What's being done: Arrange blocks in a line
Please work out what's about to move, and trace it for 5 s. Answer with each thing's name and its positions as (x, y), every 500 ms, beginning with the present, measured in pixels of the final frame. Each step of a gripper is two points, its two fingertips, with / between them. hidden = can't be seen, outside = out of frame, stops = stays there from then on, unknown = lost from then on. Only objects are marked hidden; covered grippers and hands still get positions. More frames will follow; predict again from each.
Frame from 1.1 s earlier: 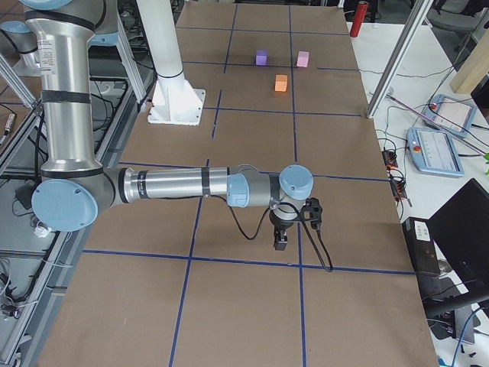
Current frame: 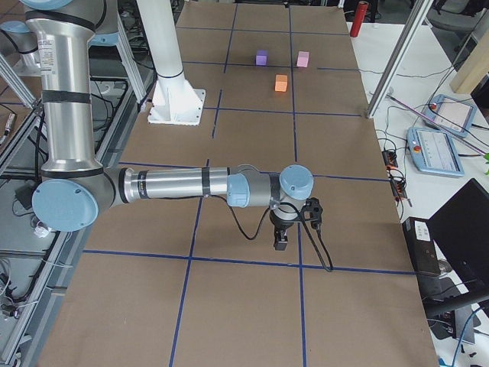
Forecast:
orange block: (281, 83) (281, 83) (281, 83) (281, 83) (283, 80) (286, 73) (290, 66) (287, 61) (282, 57) stops
right gripper: (287, 8)/(287, 6) (291, 22)/(291, 20) (292, 41)/(292, 39) (285, 68)/(285, 66) (282, 81)/(282, 78) (284, 75)/(284, 72) (286, 70)/(286, 67) (282, 65)/(282, 62) (277, 61)/(277, 59) (280, 45)/(280, 43) (285, 27)/(285, 25)

